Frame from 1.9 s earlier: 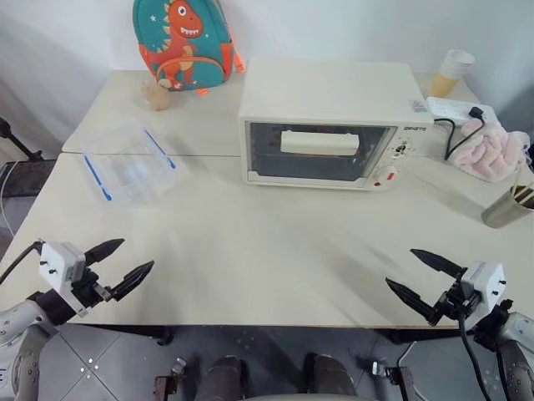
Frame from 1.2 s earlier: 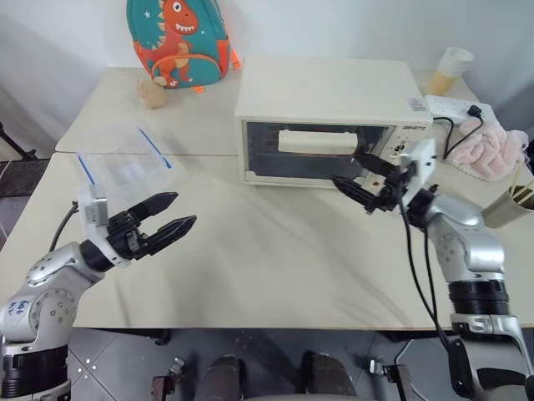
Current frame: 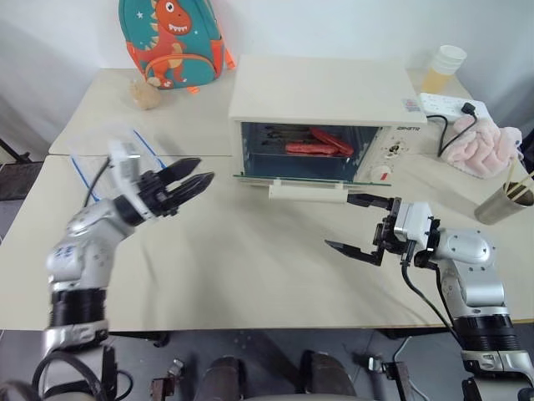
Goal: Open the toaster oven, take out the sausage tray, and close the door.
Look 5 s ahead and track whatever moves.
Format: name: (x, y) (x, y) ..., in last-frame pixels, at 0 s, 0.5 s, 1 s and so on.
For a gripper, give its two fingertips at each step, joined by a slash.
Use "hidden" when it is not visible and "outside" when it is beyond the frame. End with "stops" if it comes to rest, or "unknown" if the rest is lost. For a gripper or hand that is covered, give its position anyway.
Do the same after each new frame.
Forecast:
glass oven door with white handle: (305, 182) (301, 193) (297, 204) (295, 212) stops
metal baking tray: (301, 140) (301, 140) (301, 140) (301, 140) (296, 138) (294, 137) (292, 133) (289, 135) (287, 147) (291, 165) (290, 180)
red sausage: (310, 148) (310, 148) (310, 148) (310, 148) (305, 147) (303, 144) (303, 135) (301, 136) (301, 148) (305, 168) (306, 182)
red sausage: (330, 140) (330, 140) (330, 140) (330, 140) (324, 139) (322, 138) (323, 134) (322, 136) (321, 148) (326, 167) (329, 178)
left gripper: (201, 160)/(214, 174) (218, 179)/(227, 190) (234, 198)/(240, 205) (233, 206)/(239, 216) (204, 198)/(222, 217) (204, 196)/(223, 216) (206, 193)/(226, 214) (206, 190)/(225, 209) (203, 187)/(223, 206) (187, 189)/(207, 207) (204, 192)/(216, 207)
right gripper: (343, 198)/(325, 241) (356, 185)/(333, 226) (369, 171)/(341, 211) (356, 153)/(328, 193) (307, 149)/(302, 170) (299, 149)/(299, 156) (295, 146)/(295, 150) (292, 147)/(292, 152) (292, 161)/(293, 165) (296, 182)/(298, 187) (298, 197)/(299, 202)

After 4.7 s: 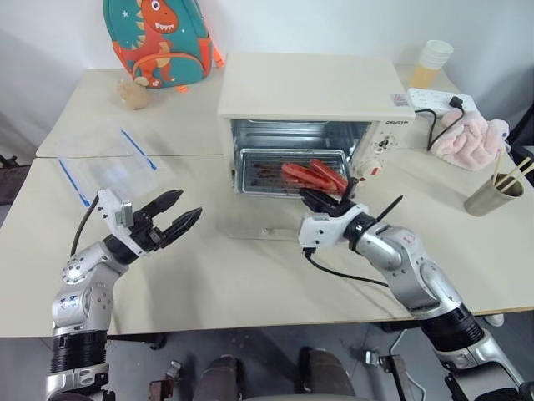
glass oven door with white handle: (290, 212) (293, 212) (296, 212) (296, 212) (296, 212) (296, 212) (296, 212) (300, 199) (306, 176) (312, 154) (305, 154)
metal baking tray: (293, 172) (287, 186) (282, 200) (281, 206) (279, 199) (193, 223) (125, 229) (142, 228) (198, 234) (255, 240) (287, 246)
red sausage: (308, 175) (304, 186) (300, 196) (300, 203) (297, 195) (217, 220) (153, 221) (168, 223) (221, 237) (273, 251) (303, 261)
red sausage: (330, 175) (329, 181) (329, 187) (327, 192) (325, 182) (237, 199) (161, 201) (174, 209) (232, 226) (289, 243) (321, 258)
left gripper: (183, 190)/(202, 208) (217, 193)/(225, 206) (252, 195)/(248, 203) (256, 208)/(254, 211) (252, 203)/(250, 207) (169, 234)/(169, 239) (108, 247)/(110, 250) (124, 244)/(126, 247) (174, 242)/(174, 246) (224, 240)/(222, 244) (236, 238)/(238, 244)
right gripper: (299, 190)/(300, 195) (297, 202)/(298, 207) (295, 214)/(296, 219) (295, 220)/(295, 224) (301, 206)/(295, 237) (345, 227)/(340, 249) (354, 235)/(354, 240) (360, 236)/(359, 241) (381, 235)/(377, 245) (402, 235)/(395, 248) (406, 246)/(394, 276)

